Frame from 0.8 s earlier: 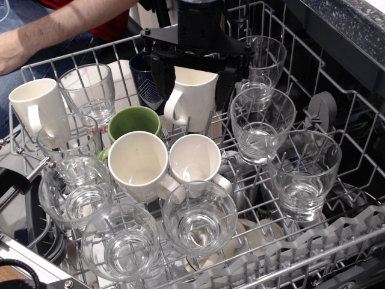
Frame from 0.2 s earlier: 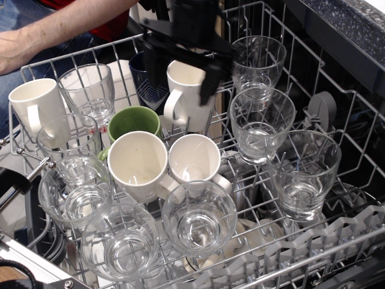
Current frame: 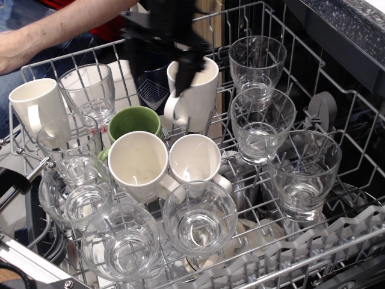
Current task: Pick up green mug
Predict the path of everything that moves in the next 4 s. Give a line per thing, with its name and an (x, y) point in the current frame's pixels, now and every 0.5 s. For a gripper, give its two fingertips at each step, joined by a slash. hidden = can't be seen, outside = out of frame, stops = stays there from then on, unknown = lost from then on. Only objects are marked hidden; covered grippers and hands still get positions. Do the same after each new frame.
green mug: (135, 142) (135, 142) (135, 142) (135, 142) (135, 142) (135, 142) (137, 137) (139, 130) (140, 124)
black robot gripper: (137, 77)/(177, 96) (113, 68)/(145, 86) (110, 65)/(139, 85) (106, 87)/(130, 106) (108, 104)/(131, 122) (112, 124)/(132, 138) (115, 123)/(131, 133) (117, 116)/(129, 123) (115, 111)/(125, 116)

